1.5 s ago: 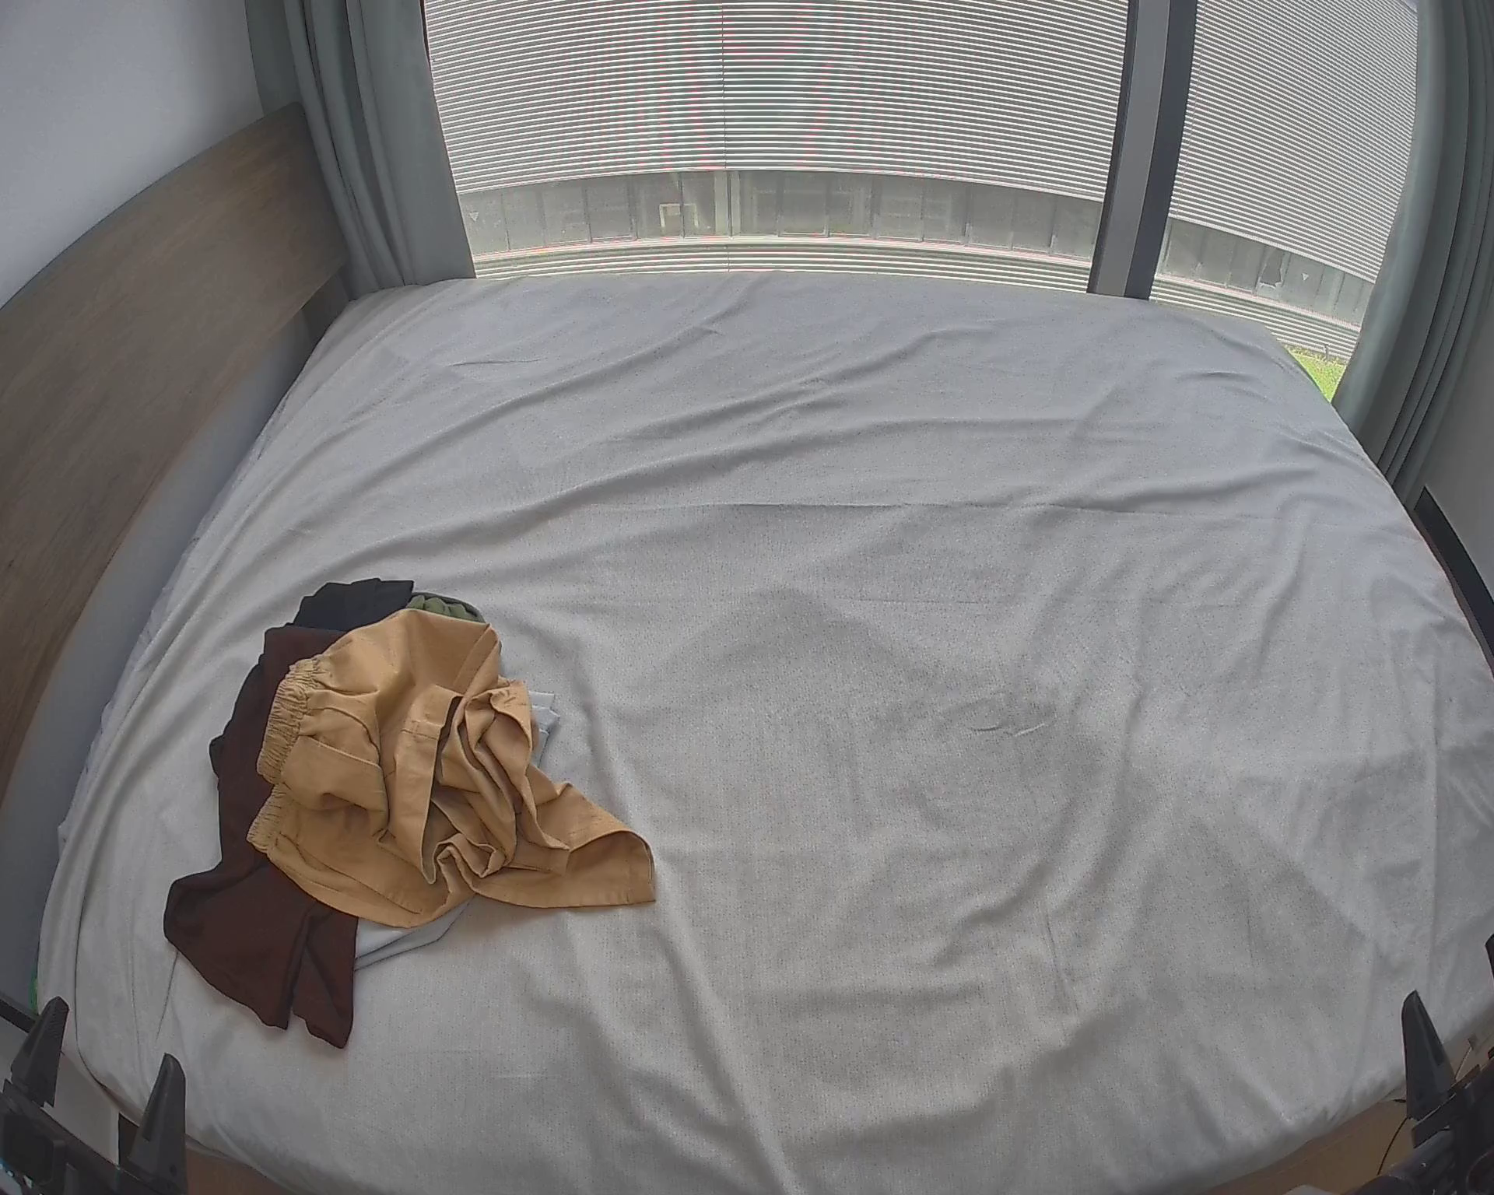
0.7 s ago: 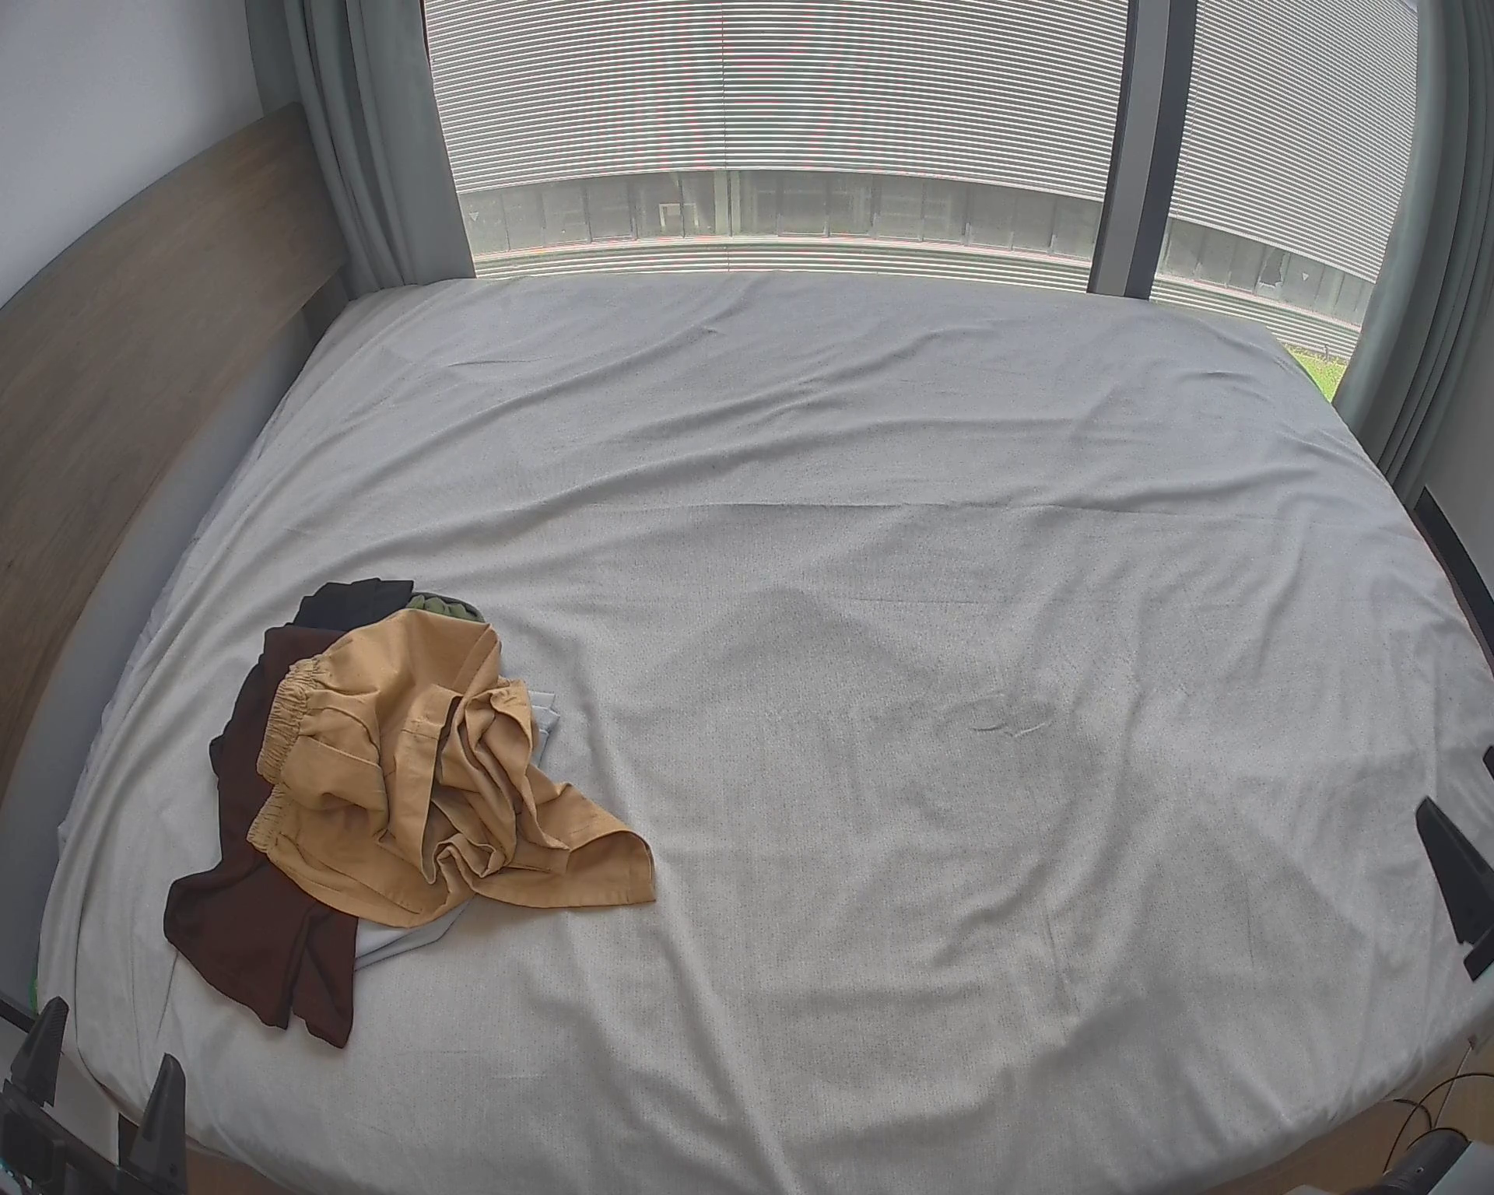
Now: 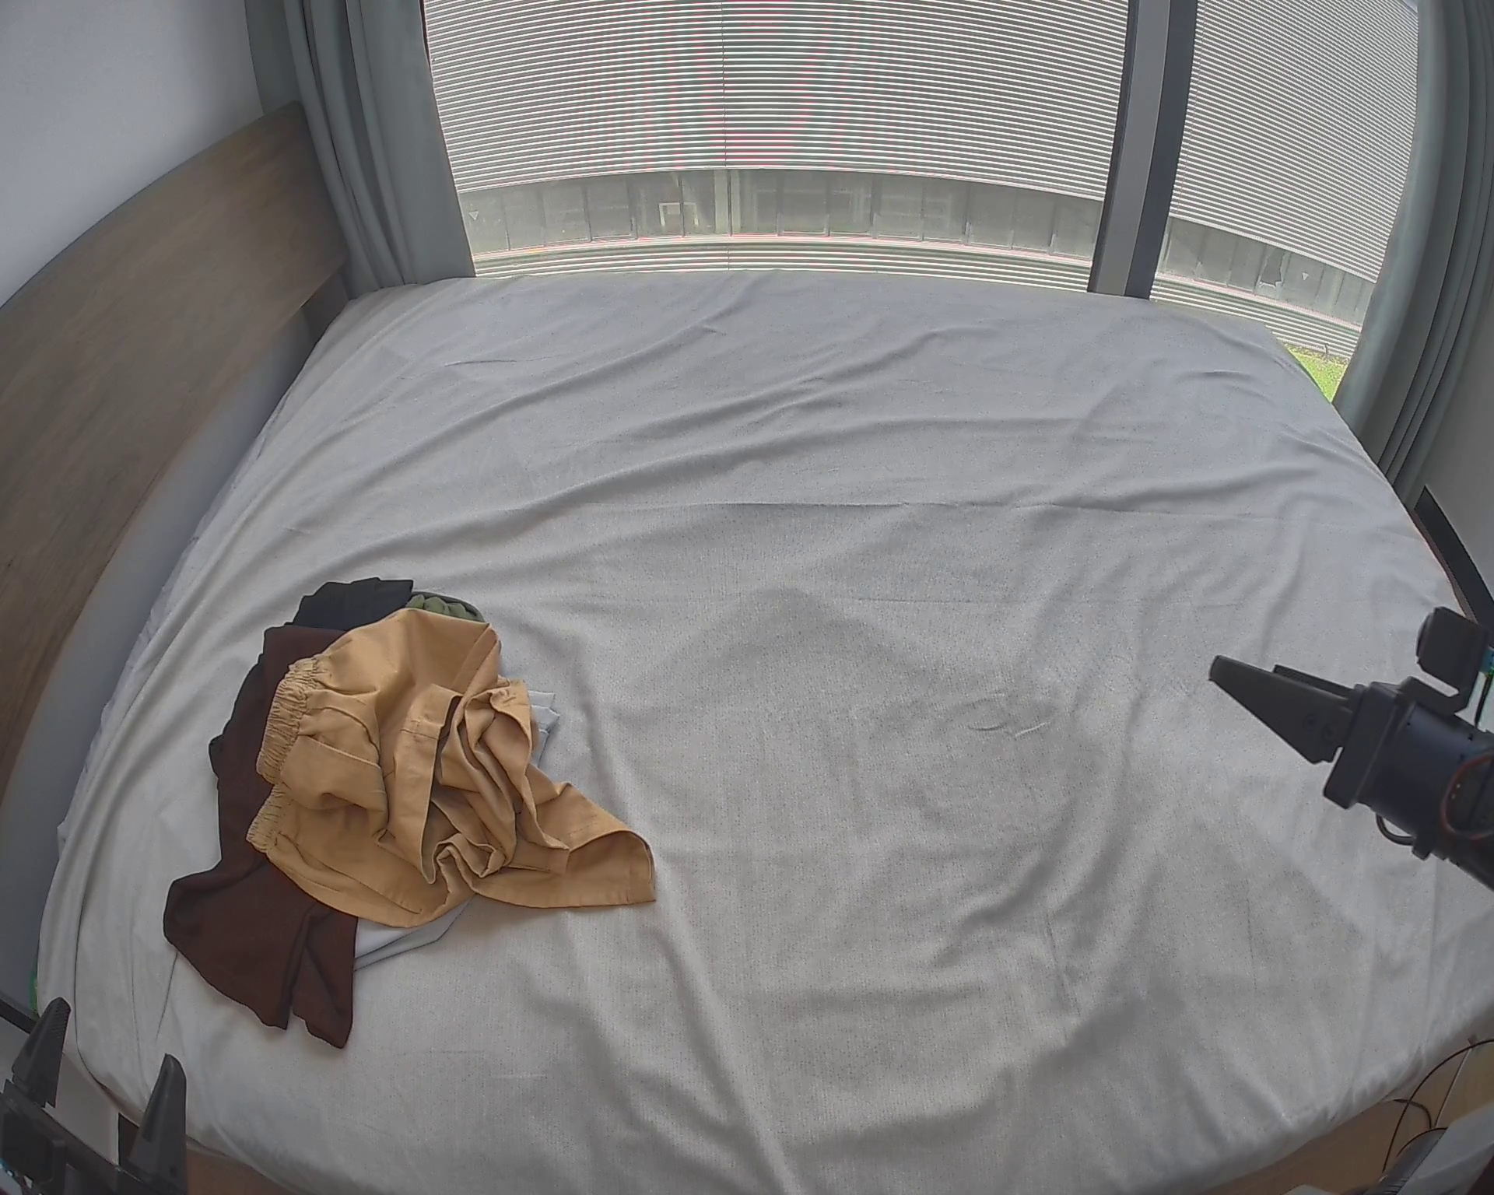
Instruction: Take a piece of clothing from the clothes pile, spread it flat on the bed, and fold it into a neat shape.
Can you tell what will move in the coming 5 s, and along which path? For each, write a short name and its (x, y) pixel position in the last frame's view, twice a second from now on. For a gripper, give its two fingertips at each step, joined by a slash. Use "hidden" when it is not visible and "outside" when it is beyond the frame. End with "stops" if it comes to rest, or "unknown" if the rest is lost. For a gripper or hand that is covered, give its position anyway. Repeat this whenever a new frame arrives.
robot's right gripper: (1225, 657)/(1283, 665) (1073, 683)/(1152, 688) (939, 709)/(1030, 709) (785, 744)/(881, 745) (707, 791)/(802, 798) (636, 828)/(731, 838) (600, 860)/(695, 873) (590, 867)/(685, 879) (570, 865)/(665, 877) (559, 866)/(652, 877) (603, 864)/(615, 866)

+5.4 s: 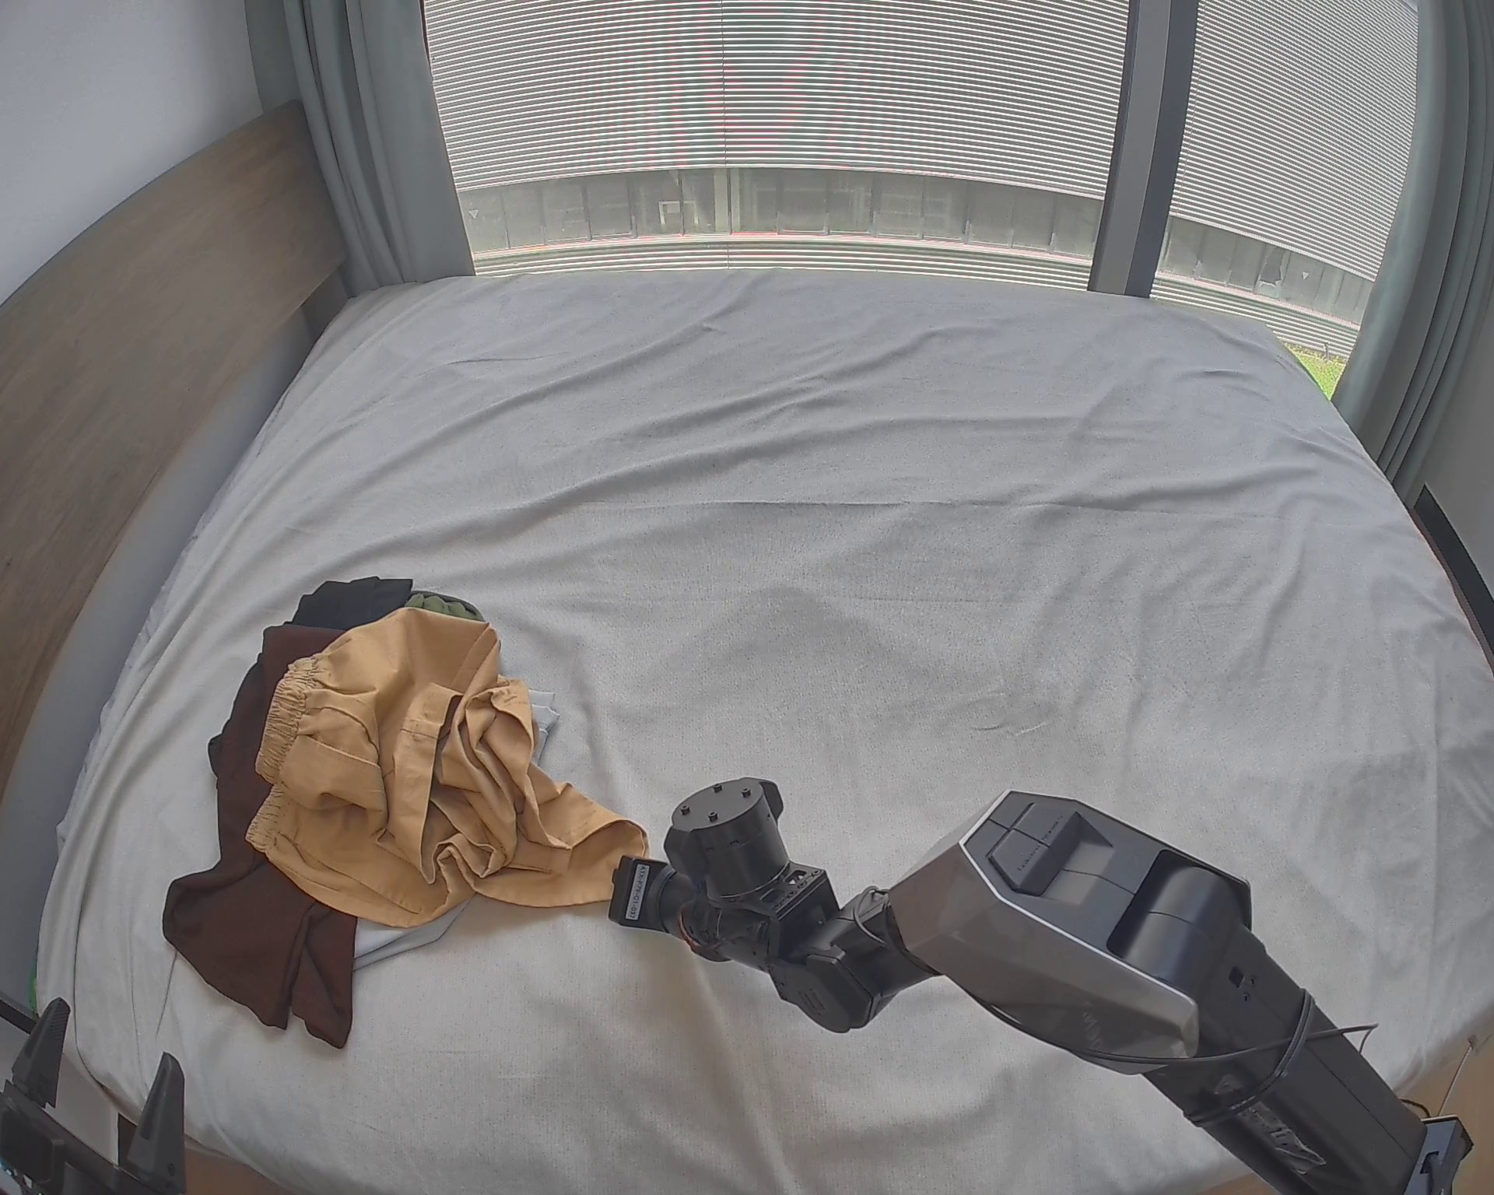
tan drawstring shorts: (432, 779) (445, 785) (468, 792) (504, 798) (541, 805) (605, 822) (670, 844) (710, 864) (734, 875) (753, 885) (766, 891)
robot's right gripper: (620, 867)/(625, 868) (673, 885)/(679, 886) (727, 880)/(733, 881) (779, 867)/(784, 868) (827, 871)/(833, 873) (910, 884)/(915, 885) (979, 920)/(984, 921) (1024, 960)/(1029, 960) (1047, 974)/(1052, 975) (1062, 980)/(1067, 981) (1076, 984)/(1082, 985)

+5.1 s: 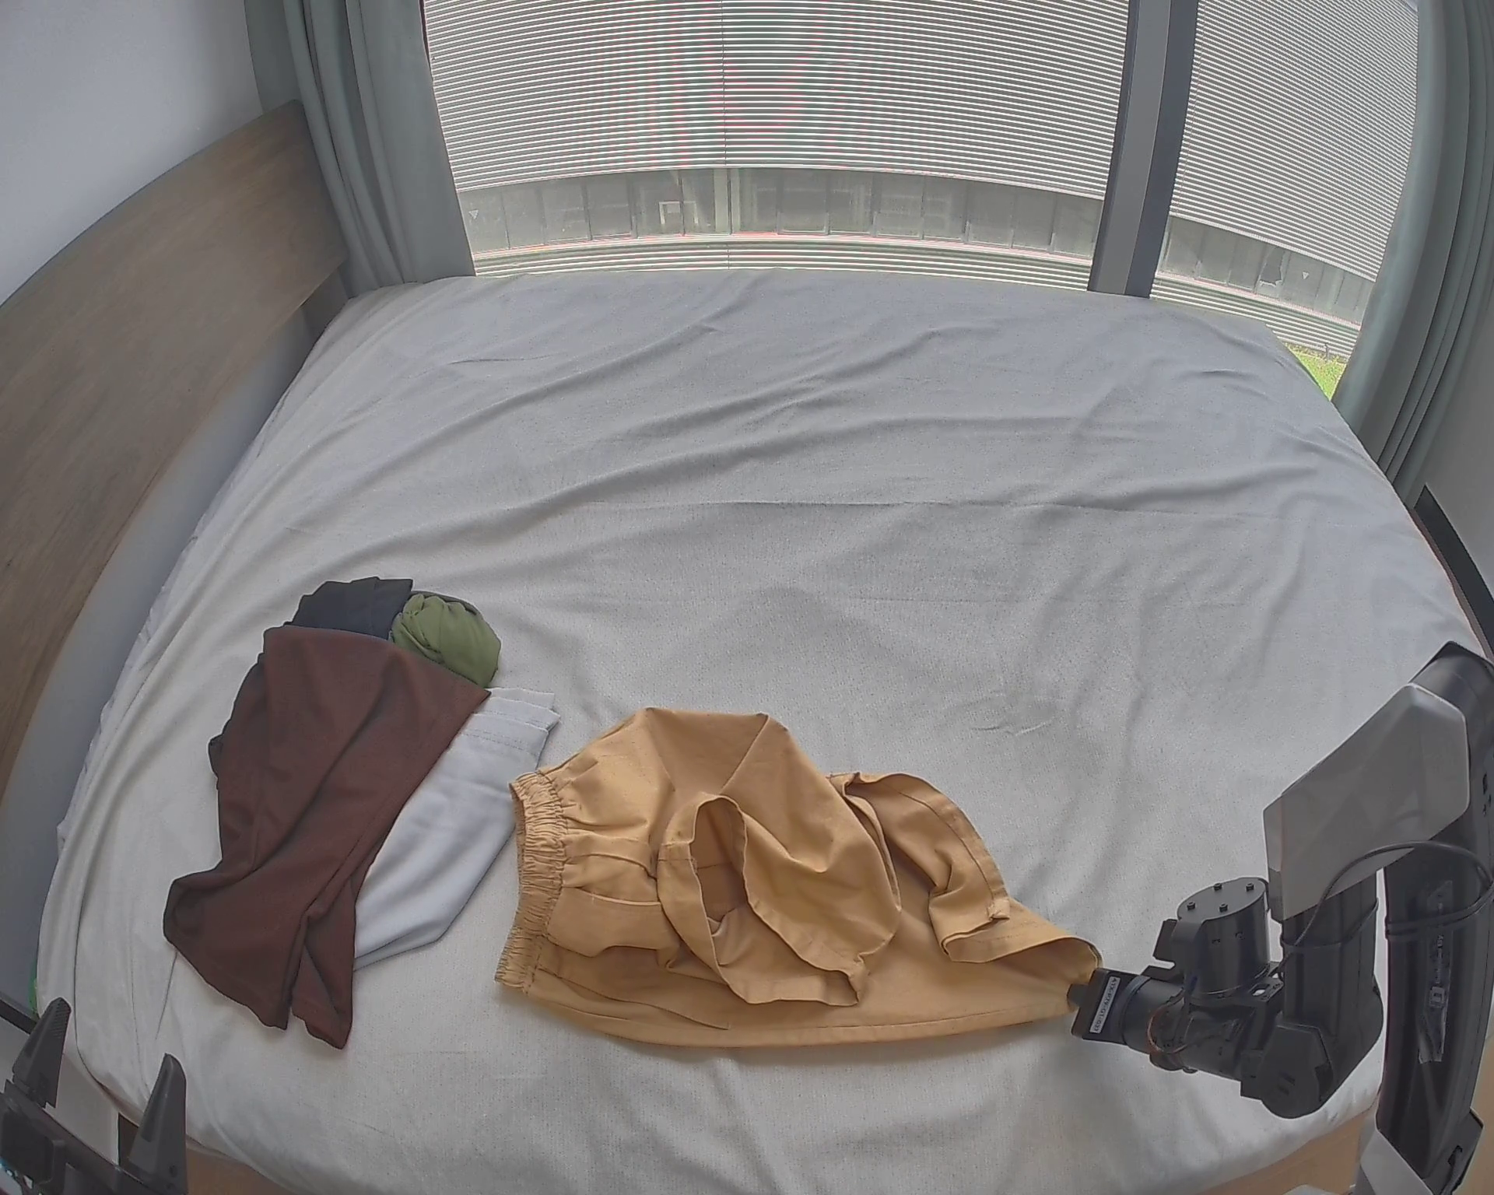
robot's left gripper: (65, 1000)/(169, 1057) (65, 1000)/(169, 1057) (65, 1000)/(168, 1056) (65, 1000)/(168, 1056) (65, 1000)/(170, 1058) (68, 997)/(180, 1067) (51, 977)/(156, 1050) (6, 729)/(54, 785) (282, 721)/(362, 738) (375, 797)/(456, 790) (433, 846)/(512, 826)
robot's right gripper: (1077, 986)/(1082, 986) (1084, 992)/(1088, 992) (1043, 977)/(1119, 989) (1044, 839)/(1128, 835) (921, 740)/(1006, 705) (900, 843)/(972, 798) (874, 902)/(944, 855) (865, 929)/(934, 878) stops

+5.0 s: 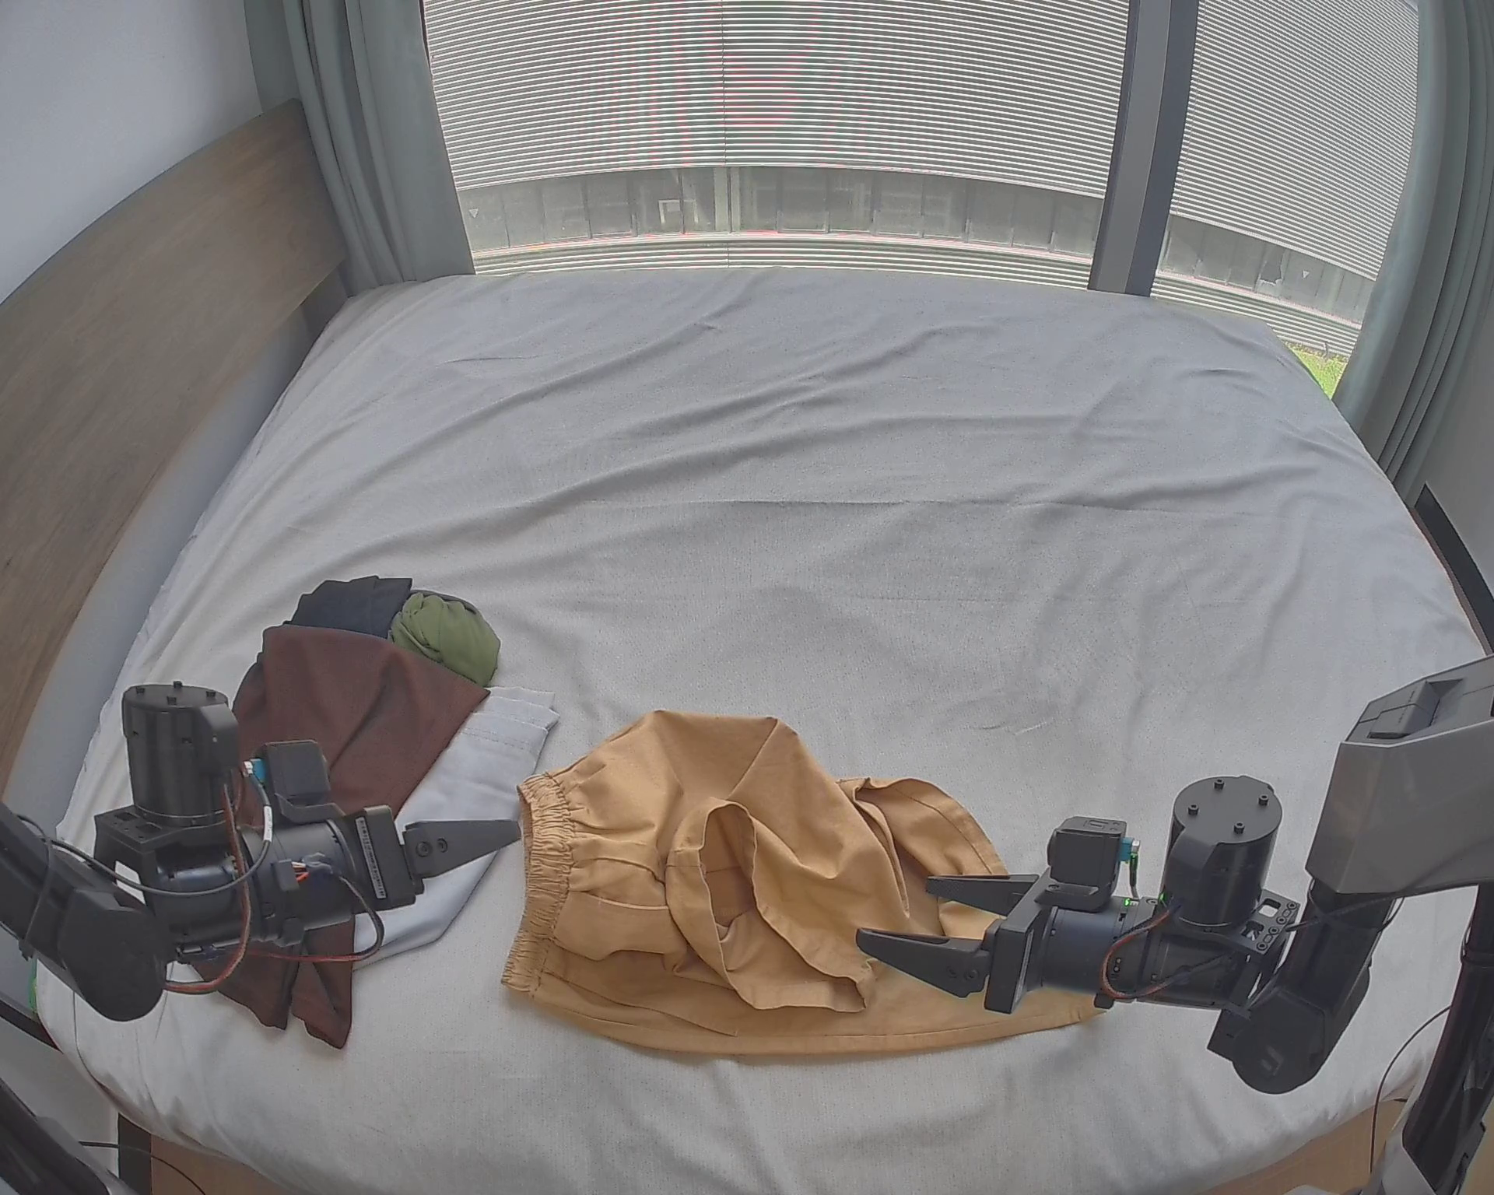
robot's left gripper: (433, 846)/(512, 826) (487, 834)/(567, 824) (519, 877)/(601, 869) (545, 868)/(627, 864) (567, 869)/(648, 868) (594, 869)/(624, 869) (597, 834)/(601, 834) (585, 783)/(590, 783) stops
robot's right gripper: (862, 929)/(932, 878) (863, 930)/(932, 880) (875, 875)/(944, 831) (875, 872)/(944, 829) (875, 874)/(944, 831) (874, 876)/(943, 833) (869, 883)/(938, 839) (846, 903)/(918, 856) (806, 841)/(879, 815) (755, 833)/(831, 811) (712, 838)/(788, 818)

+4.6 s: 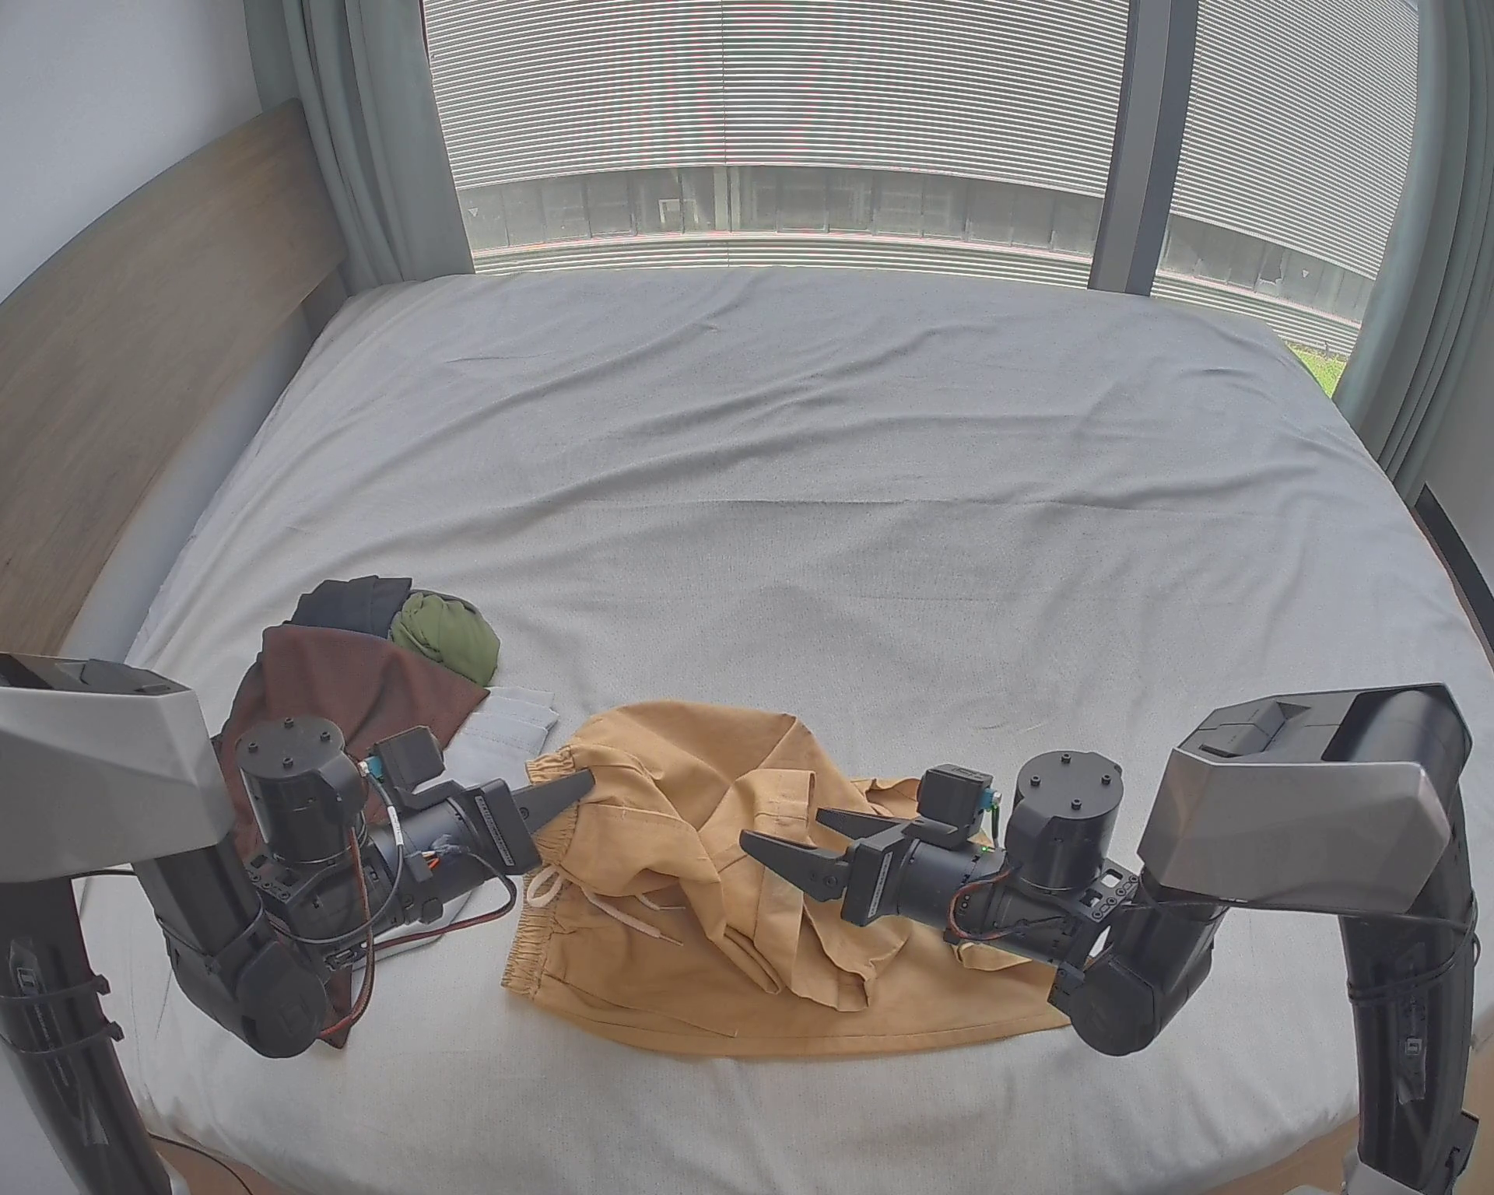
tan drawstring shorts: (773, 892) (773, 892) (773, 892) (773, 891) (773, 889) (773, 889) (773, 889) (771, 886) (768, 876) (771, 861) (777, 850)
robot's left gripper: (584, 776)/(588, 775) (586, 783)/(590, 782) (583, 781)/(587, 780) (574, 775)/(578, 774) (567, 771)/(571, 770) (569, 772)/(573, 771) (567, 770)/(572, 769) (567, 763)/(571, 761) (557, 692)/(560, 690) (536, 663)/(540, 662) (519, 650)/(523, 648)
robot's right gripper: (748, 831)/(824, 809) (704, 833)/(779, 814) (754, 817)/(758, 816) (906, 837)/(909, 837) (939, 846)/(941, 847) (859, 844)/(909, 840) (837, 846)/(888, 841) (864, 846)/(866, 845) (900, 806)/(902, 806) (932, 774)/(934, 774) (976, 723)/(977, 723)

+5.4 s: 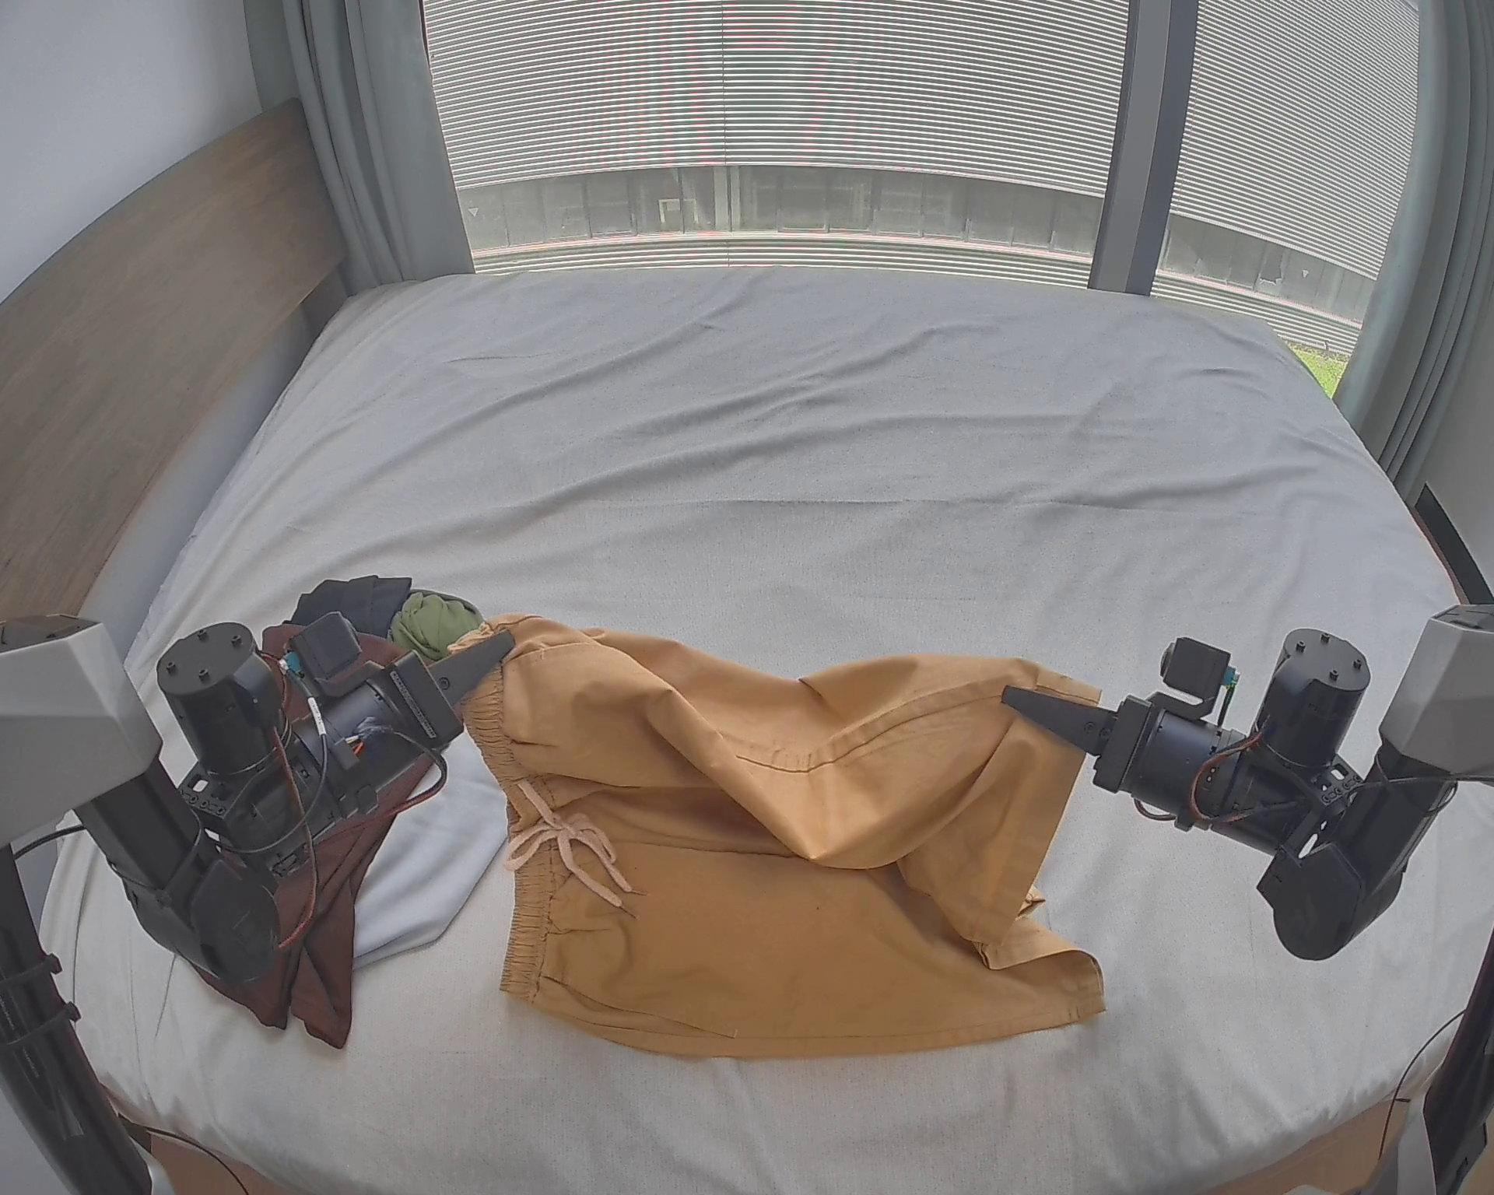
tan drawstring shorts: (782, 840) (789, 828) (794, 815) (796, 809) (796, 807) (796, 803) (796, 799) (796, 780) (792, 773) (788, 779) (785, 783)
robot's left gripper: (502, 638)/(505, 636) (501, 639)/(504, 637) (490, 634)/(494, 633) (480, 630)/(483, 629) (473, 631)/(476, 629) (472, 633)/(476, 631) (474, 633)/(478, 631) (469, 595)/(473, 593) (472, 592)/(476, 590) (485, 585)/(489, 584) (496, 576)/(500, 574)
robot's right gripper: (1009, 689)/(1010, 689) (1056, 637)/(1057, 637) (1081, 615)/(1082, 616) (1097, 603)/(1098, 604) (1108, 595)/(1109, 596) (1115, 590)/(1116, 591) (1118, 585)/(1118, 586) (1104, 532)/(1105, 534) (1099, 515)/(1100, 516) (1071, 530)/(1073, 531) (1054, 534)/(1055, 535)

